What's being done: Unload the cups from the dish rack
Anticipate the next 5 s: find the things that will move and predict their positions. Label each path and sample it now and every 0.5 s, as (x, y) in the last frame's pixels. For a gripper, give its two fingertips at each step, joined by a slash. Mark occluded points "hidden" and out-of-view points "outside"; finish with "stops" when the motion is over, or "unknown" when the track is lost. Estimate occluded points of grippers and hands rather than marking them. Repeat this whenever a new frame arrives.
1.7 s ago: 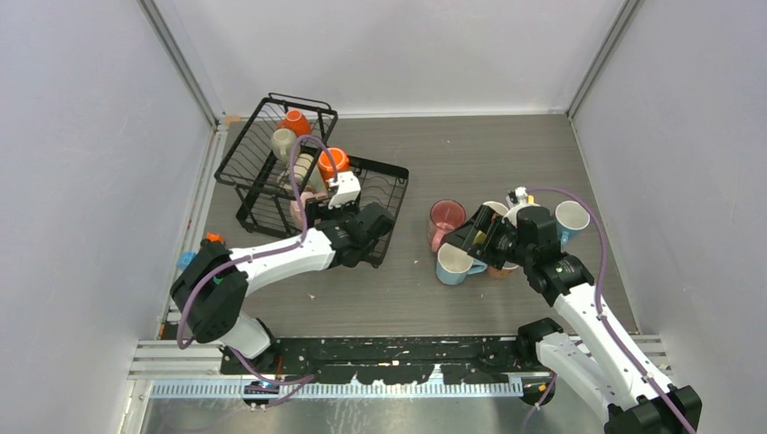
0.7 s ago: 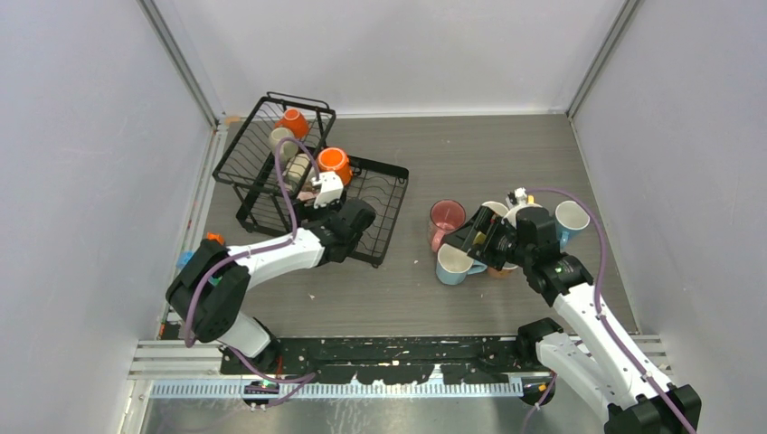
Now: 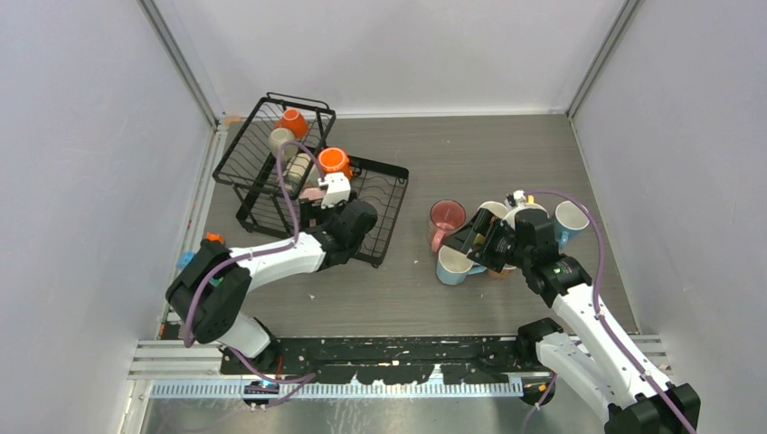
light pink mug: (312, 203) (313, 201) (315, 199) (318, 198) (324, 199) (330, 201) (336, 203) (342, 199) (350, 196) stops
robot's left gripper: (304, 214)/(335, 208) (312, 215)/(343, 209) (299, 209)/(331, 203) (297, 205)/(328, 199) (300, 204)/(327, 198) (308, 205)/(335, 201) (323, 205)/(351, 202) (333, 202)/(362, 198) (337, 195)/(367, 192) (348, 189)/(377, 189) (345, 193)/(373, 193)

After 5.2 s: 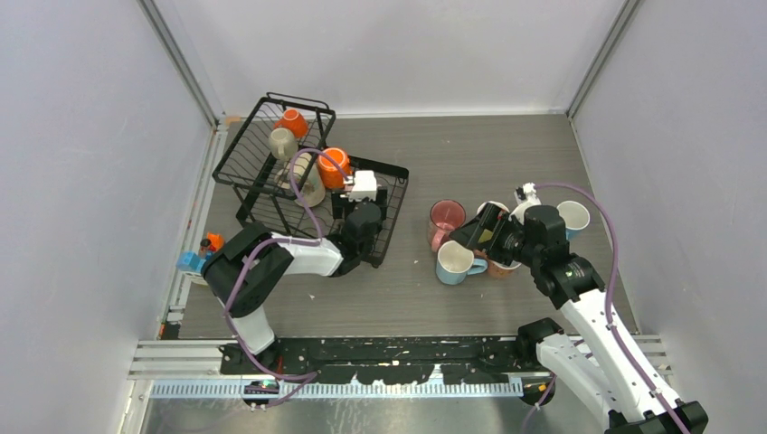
light pink mug: (352, 201) (351, 203) hidden hidden hidden (378, 192) (397, 191) (407, 182) (415, 174) (420, 171) (423, 168)
robot's left gripper: (343, 194)/(372, 193) (340, 198)/(372, 196) (339, 194)/(369, 192) (341, 195)/(368, 193) (341, 191)/(369, 190) (353, 177)/(381, 172) (373, 179)/(399, 170) (387, 178)/(407, 161) (403, 175)/(415, 152) (412, 177)/(421, 151) (419, 173)/(424, 145)
robot's right gripper: (452, 234)/(476, 245) (452, 236)/(476, 247) (452, 236)/(476, 247) (452, 236)/(476, 247) (453, 231)/(476, 242) (449, 217)/(470, 230) (443, 195)/(461, 210) (418, 194)/(435, 206) (416, 180)/(430, 191) (415, 168)/(425, 174) (418, 163)/(419, 164)

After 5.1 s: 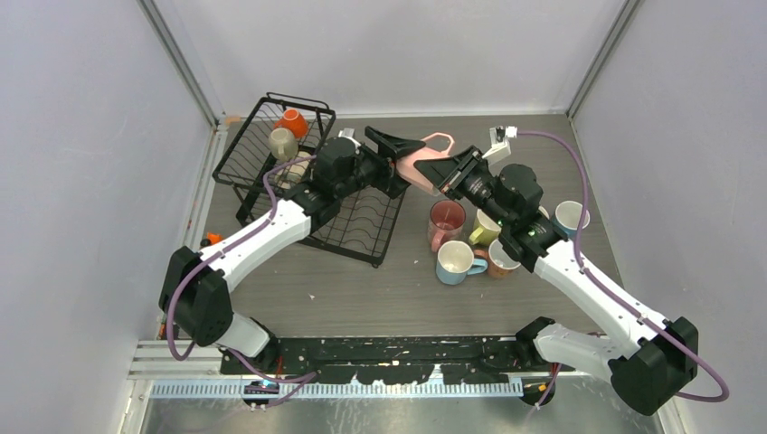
light pink mug: (424, 167) (438, 159) (468, 170) (516, 213) (546, 241) hidden (554, 253) (545, 262) (540, 266) stops
robot's left gripper: (419, 173)/(424, 146) (427, 168)/(429, 135) (422, 164)/(425, 133) (411, 177)/(425, 155) (409, 194)/(428, 180) (411, 198)/(429, 185) (412, 200)/(431, 188) (411, 203)/(430, 191) (410, 208)/(429, 196) stops
robot's right gripper: (418, 163)/(420, 165) (432, 159)/(434, 160) (460, 169)/(462, 170) (507, 199)/(509, 201) (544, 231)/(547, 234) (550, 230)/(552, 233) (543, 233)/(545, 236) (533, 248)/(535, 251) (527, 253)/(528, 256) (523, 248)/(534, 262) (528, 234)/(546, 259)

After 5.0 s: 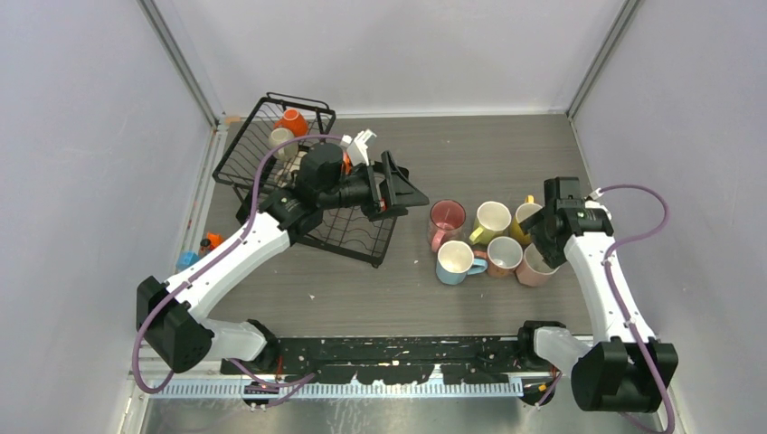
robot's left gripper: (409, 211)/(428, 200) (403, 217)/(426, 209) (375, 191)/(408, 186) (370, 168)/(404, 168) (362, 151)/(393, 152) (356, 159)/(387, 159) (353, 168)/(384, 167) (356, 173)/(388, 174) (344, 181)/(376, 179) (341, 183)/(369, 180) (343, 185)/(363, 182)
robot's right gripper: (527, 235)/(545, 259) (530, 221)/(554, 253) (519, 205)/(542, 235) (515, 198)/(537, 228) (513, 196)/(535, 224) (511, 197)/(533, 225) (509, 201)/(531, 229) (508, 203)/(530, 230) (505, 205)/(526, 232) (503, 206)/(524, 233) (500, 209)/(521, 236)

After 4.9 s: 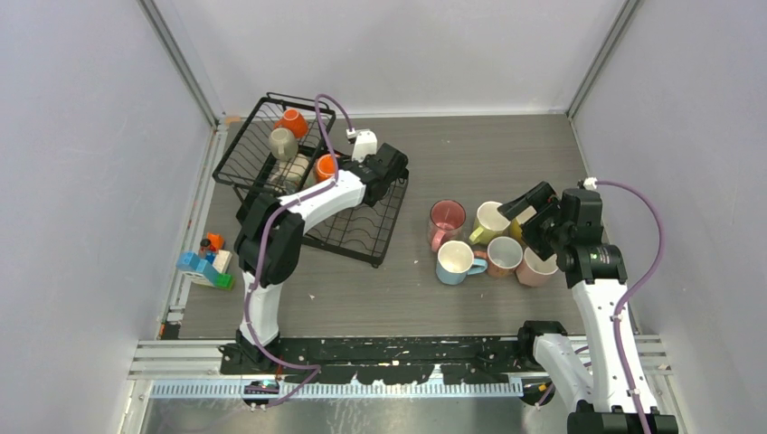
large orange mug with black handle: (328, 171) (330, 171) (330, 171) (335, 171) (348, 173) (350, 174) (349, 174) (351, 173) (353, 172) (362, 165) (375, 158)
robot's left gripper: (343, 185)/(364, 181) (341, 187)/(357, 185) (342, 185)/(352, 184) (346, 185)/(353, 184) (355, 192)/(361, 191) (356, 196)/(365, 195) (351, 191)/(363, 189) (353, 195)/(363, 193) (359, 194)/(361, 193) (361, 193)/(364, 193) (368, 181)/(371, 181)
robot's right gripper: (501, 208)/(522, 235) (498, 209)/(518, 235) (495, 211)/(516, 236) (493, 214)/(514, 238) (493, 214)/(514, 238) (493, 215)/(514, 239) (493, 215)/(514, 239) (493, 216)/(514, 239) (493, 216)/(514, 240) (491, 215)/(512, 239) (490, 190)/(507, 215)

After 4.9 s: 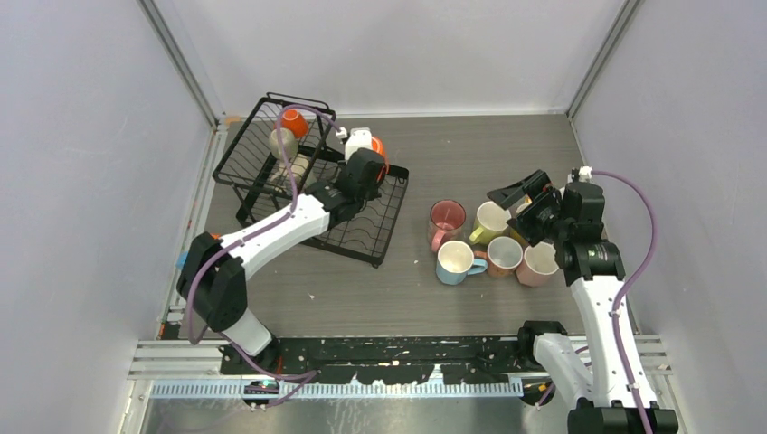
large orange mug with black handle: (373, 158) (392, 153) (409, 150) (424, 150) (435, 154) (444, 159) (478, 180) (514, 202) (567, 230) (601, 247) (603, 262)
robot's left gripper: (367, 182)/(370, 182) (385, 177)/(388, 177) (406, 176)/(409, 175) (421, 178)/(423, 177) (434, 178)/(436, 176) (434, 187)/(450, 174) (416, 194)/(439, 185) (410, 210)/(437, 214) (409, 219)/(435, 225) (411, 230)/(437, 237) (413, 237)/(439, 246)
robot's right gripper: (491, 194)/(508, 219) (458, 169)/(472, 190) (439, 144)/(445, 165) (436, 138)/(434, 154) (440, 144)/(439, 147) (444, 148)/(443, 149) (462, 145)/(462, 148) (504, 187)/(507, 189) (560, 210)/(562, 213) (599, 228)/(601, 231) (601, 247)/(603, 250)

